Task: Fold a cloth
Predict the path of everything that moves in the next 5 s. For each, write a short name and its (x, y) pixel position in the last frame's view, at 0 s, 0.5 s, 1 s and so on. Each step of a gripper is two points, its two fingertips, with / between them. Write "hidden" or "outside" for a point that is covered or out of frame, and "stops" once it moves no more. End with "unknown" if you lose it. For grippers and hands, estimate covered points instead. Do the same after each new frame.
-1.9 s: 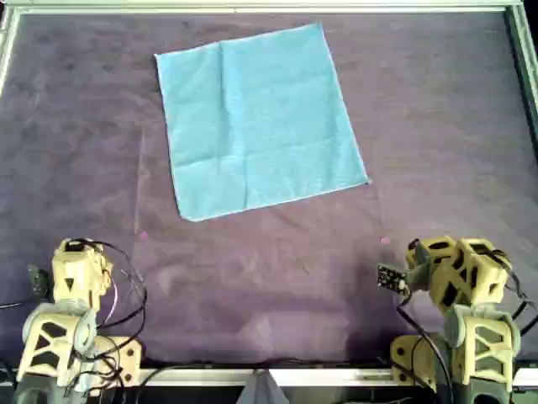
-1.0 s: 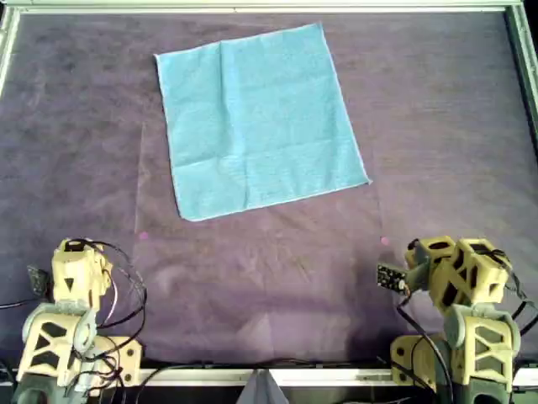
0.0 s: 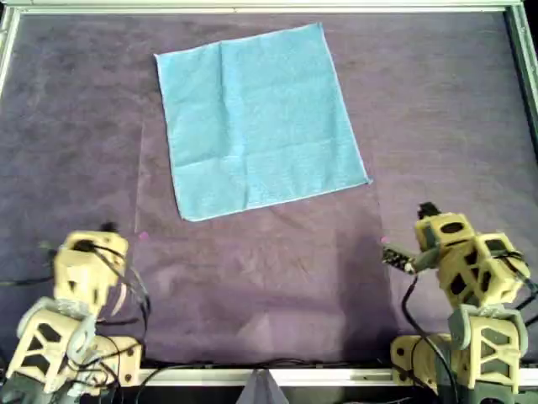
light blue cloth: (256, 123) (256, 123) (256, 123) (256, 123) (256, 123) (256, 123) (256, 122) (256, 122) (256, 122) (258, 129) (260, 137)
left gripper: (106, 224)/(113, 225) (123, 228)/(131, 230) (156, 223)/(166, 227) (176, 217)/(187, 220) (188, 206)/(194, 215) (191, 203)/(196, 214) (194, 200)/(198, 208) (195, 201)/(198, 205) (195, 201)/(198, 205) (191, 206)/(195, 210) (186, 213)/(190, 216)
right gripper: (421, 206)/(429, 203) (390, 213)/(397, 209) (371, 199)/(378, 192) (363, 191)/(370, 184) (361, 190)/(368, 183) (355, 182)/(363, 176) (352, 177)/(359, 172) (349, 166)/(356, 160) (351, 165)/(356, 161) (355, 178)/(358, 174) (358, 193)/(362, 189)

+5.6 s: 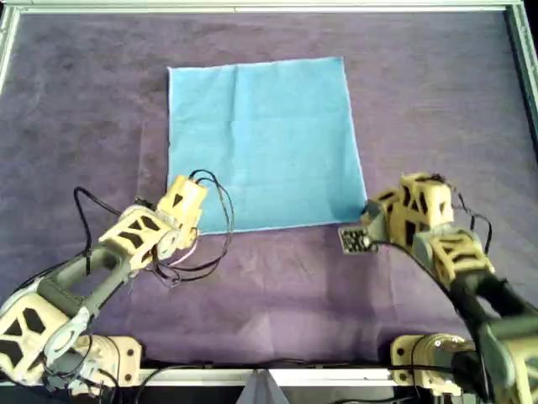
light blue cloth: (263, 146) (268, 149) (268, 129) (268, 120) (268, 113) stops
left gripper: (181, 221)/(184, 224) (181, 217)/(184, 221) (178, 166)/(182, 168) (185, 123)/(190, 125) (181, 98)/(185, 100) (181, 87)/(187, 89) (179, 90)/(186, 93) (170, 90)/(181, 93) (148, 83)/(158, 87) (106, 112)/(116, 116) (69, 161)/(79, 165)
right gripper: (363, 211)/(367, 207) (365, 212)/(369, 208) (365, 161)/(370, 157) (355, 115)/(360, 111) (350, 86)/(355, 82) (356, 78)/(362, 74) (358, 77)/(365, 71) (368, 74)/(375, 68) (405, 63)/(413, 56) (422, 102)/(431, 96) (421, 166)/(431, 161)

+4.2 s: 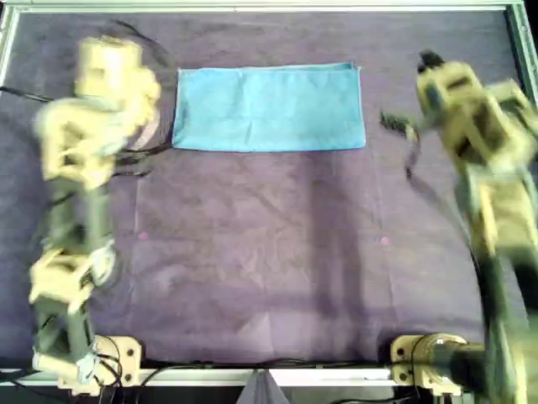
left gripper: (140, 81)/(150, 84) (83, 133)/(94, 136) (85, 177)/(94, 180) (111, 202)/(118, 203) (134, 198)/(142, 201) (161, 169)/(172, 174) (173, 150)/(183, 157) (178, 142)/(186, 149) (182, 136)/(189, 144) stops
right gripper: (419, 58)/(428, 51) (424, 131)/(434, 125) (412, 180)/(421, 174) (394, 196)/(403, 191) (376, 183)/(384, 178) (359, 155)/(367, 149) (355, 146)/(363, 140) (352, 138)/(359, 132) stops

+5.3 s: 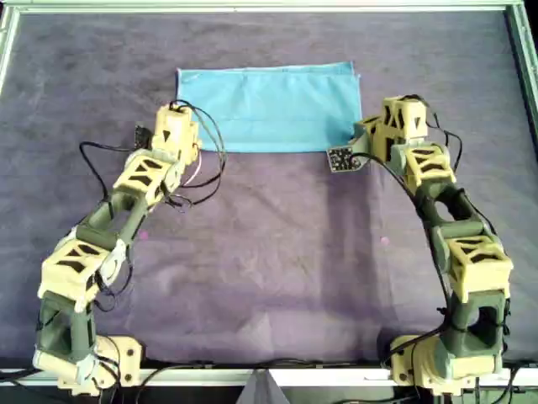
light blue cloth: (269, 109) (269, 113) (266, 142) (269, 160) (272, 178) (270, 181) stops
left gripper: (185, 137)/(188, 140) (175, 136)/(179, 138) (174, 174)/(178, 177) (176, 191)/(180, 194) (178, 209)/(182, 212) (176, 212)/(180, 217) (168, 217)/(172, 222) (161, 224)/(165, 229) (158, 231)/(163, 235) (157, 232)/(163, 237) (149, 229)/(155, 233)
right gripper: (353, 136)/(356, 131) (361, 132)/(365, 128) (357, 167)/(361, 163) (358, 187)/(361, 183) (359, 207)/(362, 203) (355, 207)/(360, 202) (360, 208)/(366, 201) (372, 212)/(379, 206) (386, 219)/(394, 213) (374, 231)/(382, 224) (364, 222)/(372, 216)

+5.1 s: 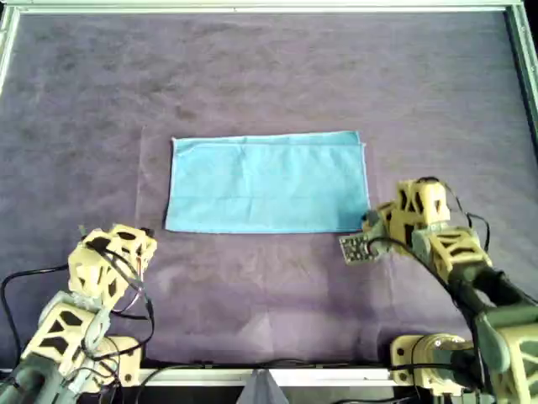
light blue cloth: (269, 183) (269, 183) (266, 181) (254, 177) (235, 174) (225, 176) (217, 179) stops
left gripper: (147, 228)/(153, 232) (147, 228)/(153, 232) (147, 228)/(153, 232) (147, 228)/(153, 232) (147, 228)/(153, 232) (147, 228)/(153, 232) (147, 228)/(153, 232) (147, 228)/(153, 232) (147, 228)/(153, 232) (128, 226)/(134, 230) (105, 224)/(111, 227)
right gripper: (362, 220)/(370, 213) (360, 214)/(366, 208) (362, 194)/(367, 190) (318, 176)/(322, 172) (241, 165)/(245, 160) (204, 177)/(207, 171) (176, 194)/(180, 188) (186, 183)/(190, 175) (264, 141)/(269, 134) (331, 132)/(337, 124) (395, 130)/(403, 122)

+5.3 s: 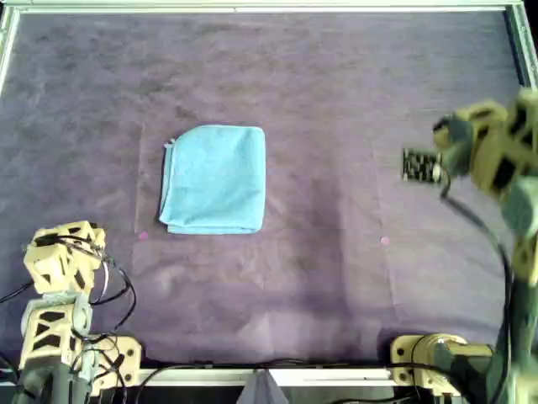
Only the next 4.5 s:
left gripper: (91, 223)/(97, 226) (91, 223)/(97, 226) (95, 222)/(101, 224) (101, 221)/(107, 223) (106, 250)/(111, 253) (106, 262)/(111, 265) stops
right gripper: (434, 129)/(442, 120) (419, 180)/(427, 173) (407, 214)/(416, 209) (405, 224)/(414, 219) (409, 246)/(414, 241) stops

